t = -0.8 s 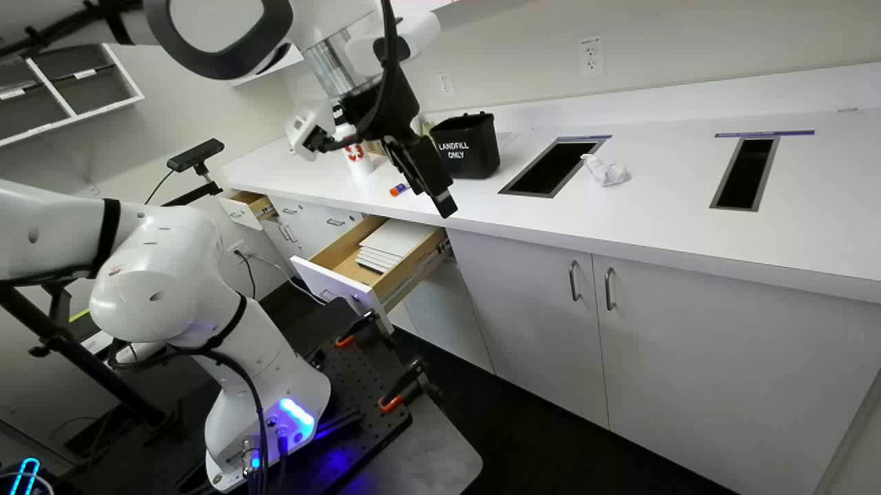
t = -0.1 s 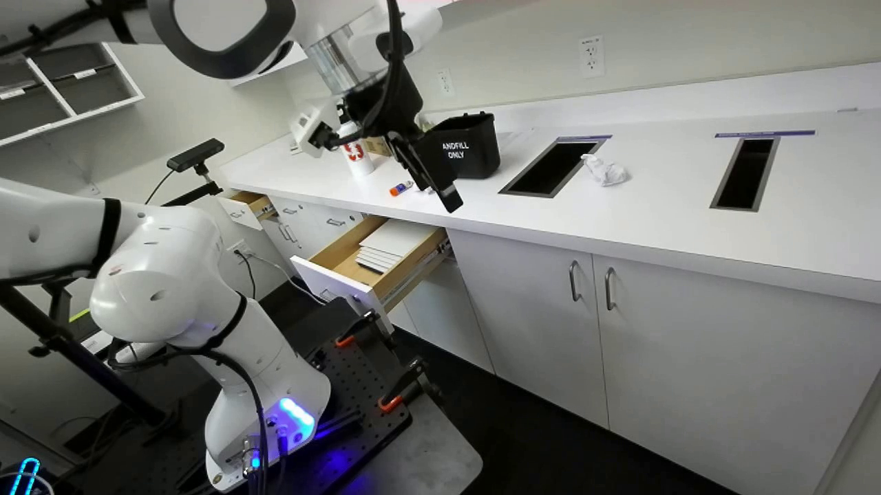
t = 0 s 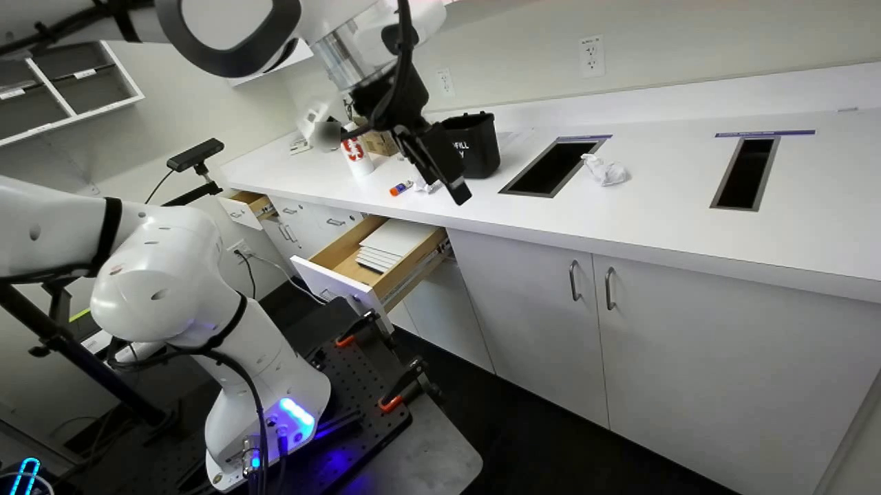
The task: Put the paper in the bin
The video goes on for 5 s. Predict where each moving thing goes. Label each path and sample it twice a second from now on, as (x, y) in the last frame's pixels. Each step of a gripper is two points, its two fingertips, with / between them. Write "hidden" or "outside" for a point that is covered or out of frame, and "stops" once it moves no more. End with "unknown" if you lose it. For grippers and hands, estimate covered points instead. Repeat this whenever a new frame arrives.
crumpled white paper: (604, 170) (604, 170) (604, 170) (604, 170) (604, 170) (604, 170) (604, 170) (604, 170) (599, 167) (586, 158) (574, 149)
black two-finger gripper: (431, 182)/(464, 201) (511, 145)/(552, 153) (541, 148)/(585, 153) (550, 137)/(595, 137) (568, 134)/(616, 126) (570, 150)/(617, 140) (566, 160)/(612, 152) (570, 167)/(613, 158) (571, 170)/(607, 161) (565, 160)/(589, 153) (559, 151)/(570, 146)

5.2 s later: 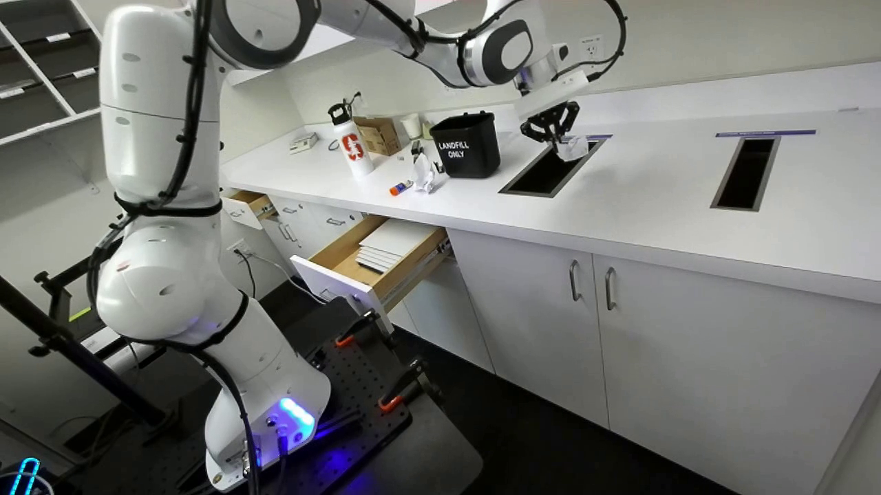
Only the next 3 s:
crumpled white paper: (569, 146) (519, 110) (505, 107) (478, 87) hidden hidden hidden
black two-finger gripper: (556, 147)/(563, 143) (507, 115)/(513, 110) (494, 113)/(500, 107) (475, 91)/(478, 84) (466, 95)/(471, 84) (458, 101)/(465, 86) (450, 107)/(460, 88)

